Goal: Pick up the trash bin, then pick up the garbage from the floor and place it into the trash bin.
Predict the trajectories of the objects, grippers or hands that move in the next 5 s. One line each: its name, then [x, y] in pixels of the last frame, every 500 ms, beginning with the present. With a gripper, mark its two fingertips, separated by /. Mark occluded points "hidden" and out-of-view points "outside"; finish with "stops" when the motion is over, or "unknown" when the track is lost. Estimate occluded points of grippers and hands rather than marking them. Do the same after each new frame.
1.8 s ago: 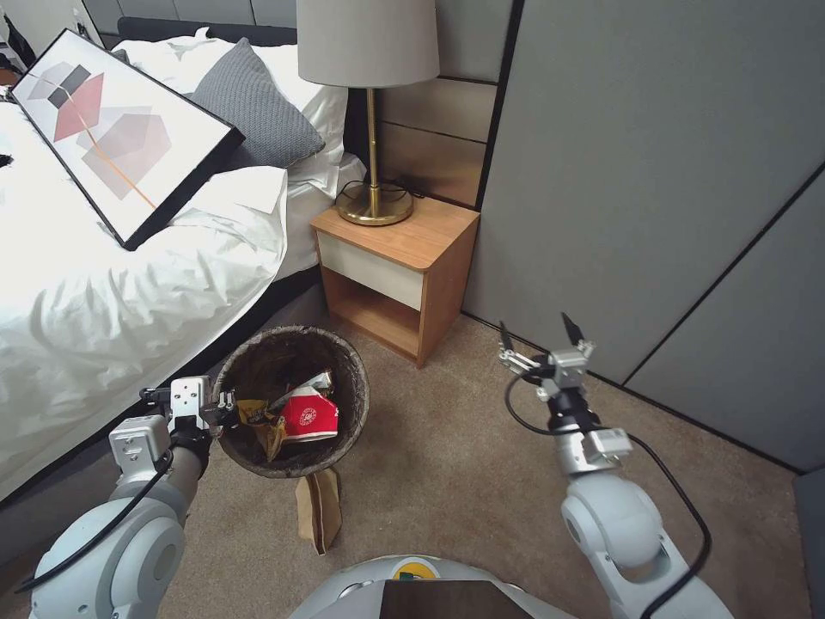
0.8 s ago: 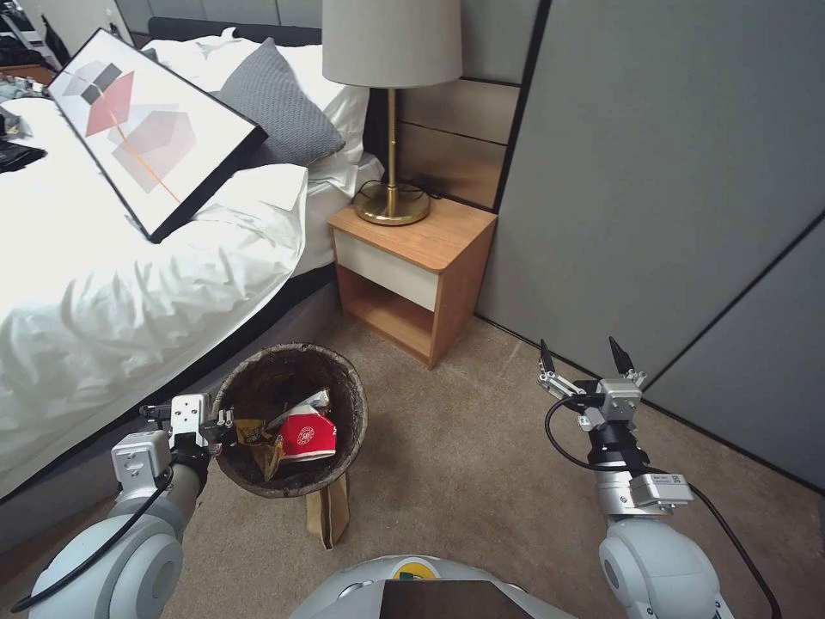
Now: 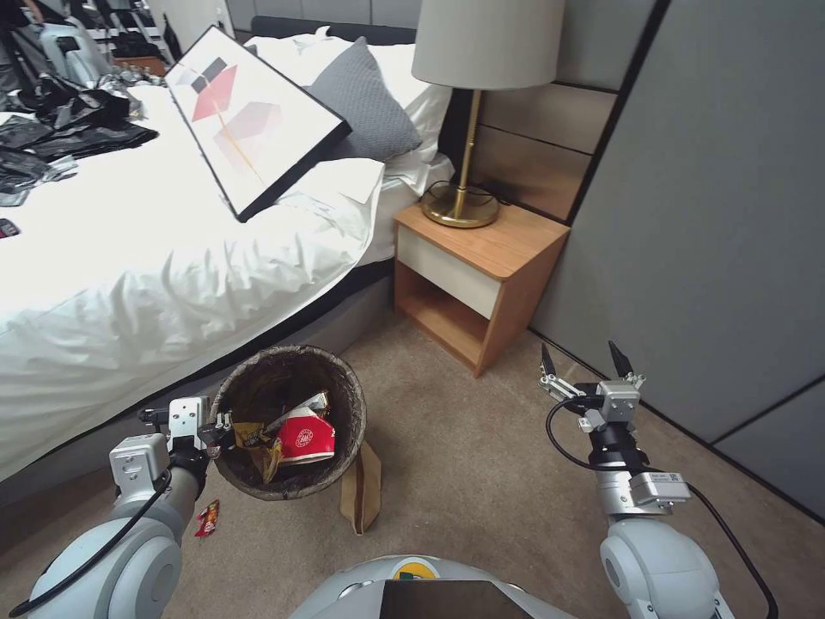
brown paper bag: [361, 484] [387, 480] [412, 478] [438, 482] [454, 484] [454, 482] [453, 470] [450, 446] [447, 429] stops
robot's right gripper: [610, 345]/[546, 346] [604, 345]/[541, 347] [602, 347]/[539, 349] [600, 351]/[538, 352] [595, 352]/[534, 354] [596, 354]/[535, 355] [597, 354]/[535, 355] [596, 355]/[535, 356] [595, 354]/[534, 355] [542, 346]/[492, 346] [492, 362]/[450, 359]

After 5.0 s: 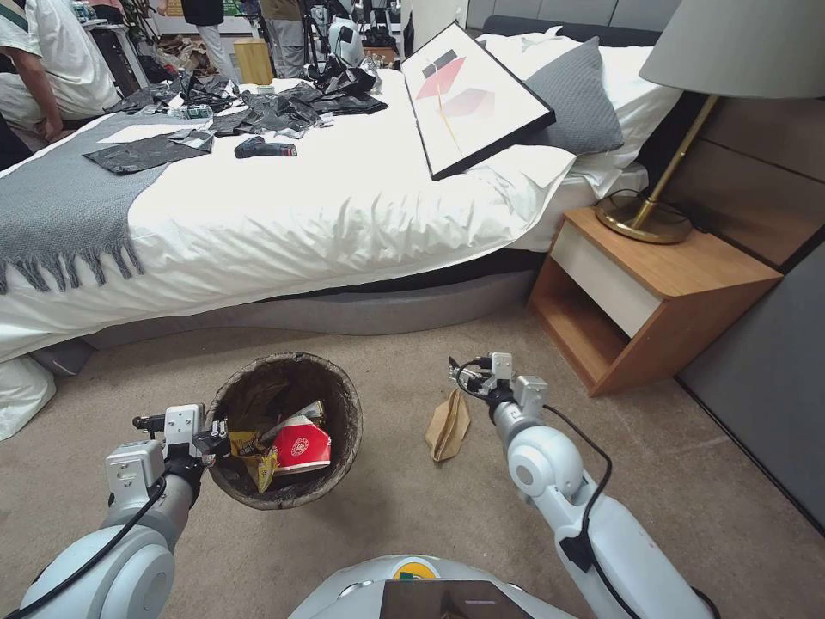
brown paper bag: [447, 427] [447, 427] [447, 427] [447, 427] [447, 427] [447, 427] [447, 427] [442, 422] [448, 415] [459, 377] [451, 328]
robot's right gripper: [492, 362]/[450, 359] [465, 378]/[427, 372] [454, 394]/[417, 386] [452, 406]/[416, 397] [454, 410]/[418, 401] [461, 413]/[426, 404] [469, 425]/[434, 416] [454, 422]/[436, 417] [446, 417]/[444, 416] [457, 382]/[457, 382] [468, 319]/[468, 319]

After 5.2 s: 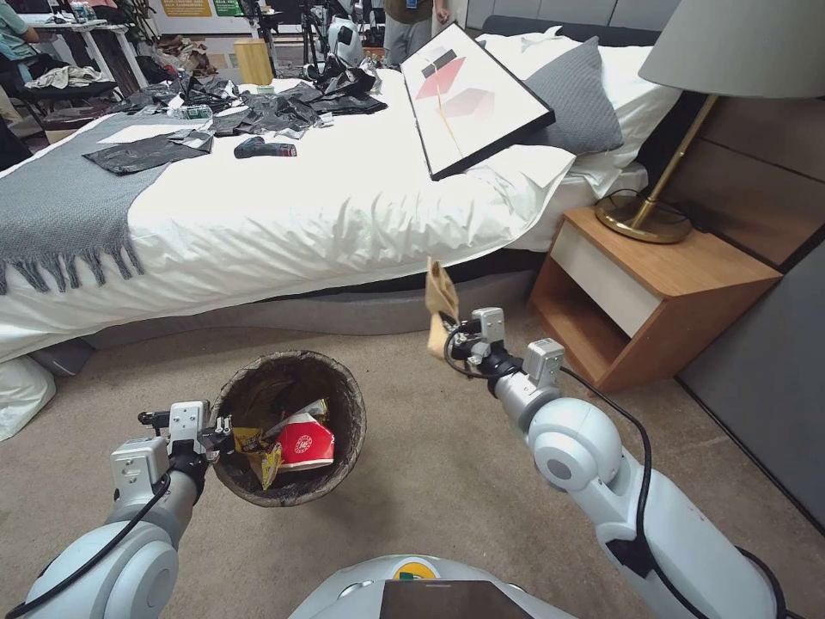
brown paper bag: [441, 311] [398, 337] [371, 361] [345, 378] [323, 389] [308, 390] [300, 396] [300, 405] stops
robot's right gripper: [439, 314]/[439, 314] [399, 341]/[399, 341] [375, 364]/[374, 364] [347, 384]/[347, 384] [327, 395]/[327, 395] [325, 384]/[304, 397] [330, 375]/[280, 406] [333, 374]/[282, 406] [367, 340]/[319, 370] [478, 284]/[426, 299] [580, 301]/[519, 303]

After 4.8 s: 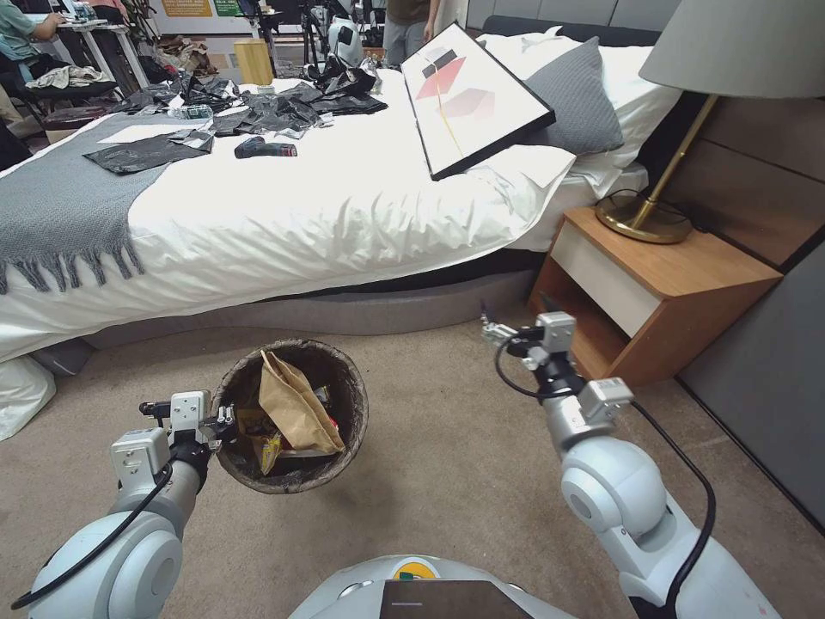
dark brown round trash bin: [290, 415] [288, 418] [286, 421] [287, 424] [287, 427] stops
brown paper bag: [298, 405] [296, 408] [294, 411] [295, 413] [295, 416] stops
small red snack wrapper: hidden hidden hidden hidden [388, 382] [406, 382] [429, 382] [429, 383] [429, 390] [429, 403] [431, 407]
robot's left gripper: [231, 390]/[233, 390] [227, 391]/[230, 391] [225, 397]/[228, 396] [226, 402]/[229, 402] stops
robot's right gripper: [542, 295]/[486, 301] [588, 320]/[526, 318] [595, 320]/[532, 317] [600, 323]/[536, 320] [600, 325]/[536, 322] [598, 325]/[535, 322] [600, 329]/[538, 324] [599, 331]/[537, 327] [599, 332]/[536, 328] [598, 333]/[536, 329] [557, 347]/[503, 346]

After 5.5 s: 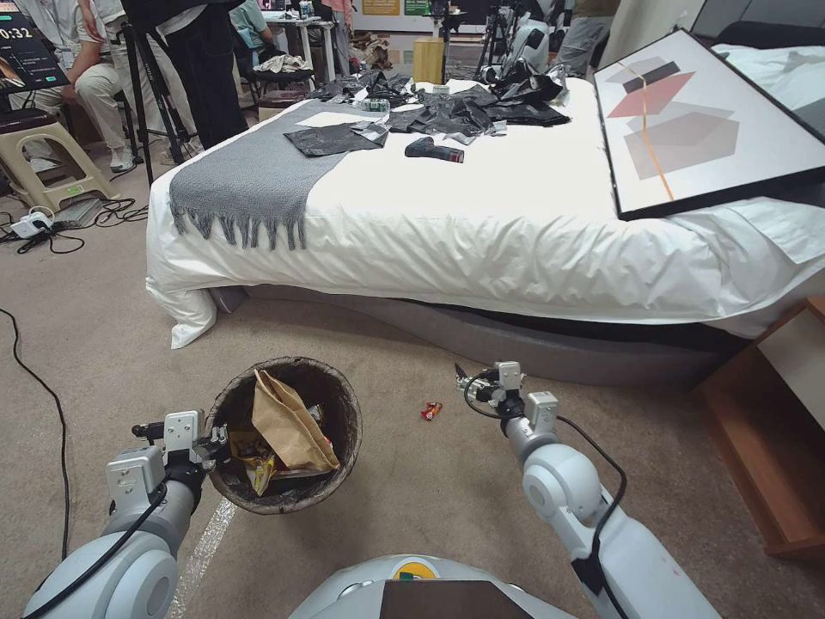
dark brown round trash bin: [284, 436] [286, 431] [286, 428] [289, 424] [289, 422] [289, 422] [288, 420] [288, 414] [289, 411] [288, 413] [288, 417]
brown paper bag: [291, 424] [294, 420] [294, 417] [297, 414] [297, 411] [297, 410] [297, 408] [297, 403] [297, 400] [296, 403] [296, 407]
robot's left gripper: [224, 411]/[226, 411] [225, 406]/[228, 406] [226, 404]/[229, 403] [228, 400]/[231, 399] [229, 396]/[232, 395] stops
robot's right gripper: [499, 362]/[456, 365] [476, 378]/[437, 383] [455, 392]/[418, 398] [446, 397]/[410, 404] [449, 404]/[414, 410] [452, 406]/[418, 411] [452, 402]/[419, 407] [448, 400]/[418, 406] [436, 404]/[423, 406] [429, 405]/[429, 405] [438, 393]/[438, 393]

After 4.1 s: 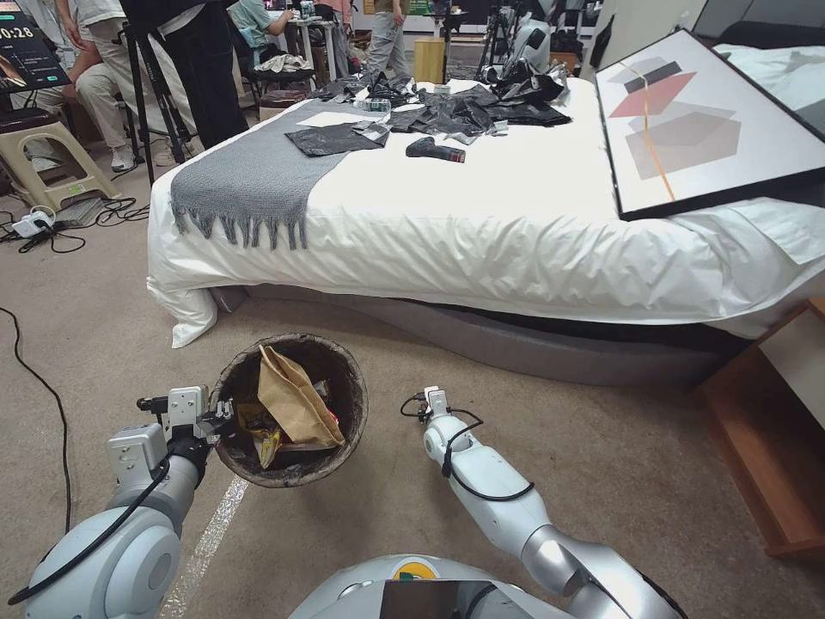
small red snack wrapper: hidden hidden hidden [439, 331] [401, 314] [344, 335] [307, 367] [283, 394] [301, 417] [319, 444] [320, 441]
robot's right gripper: [434, 404]/[424, 406] [429, 405]/[429, 405] [440, 382]/[440, 382] [447, 335]/[447, 335] [411, 323]/[411, 323] [349, 354]/[349, 354] [303, 388]/[303, 388] [295, 407]/[291, 412] [315, 387]/[286, 423] [338, 345]/[292, 393] [409, 282]/[360, 309]

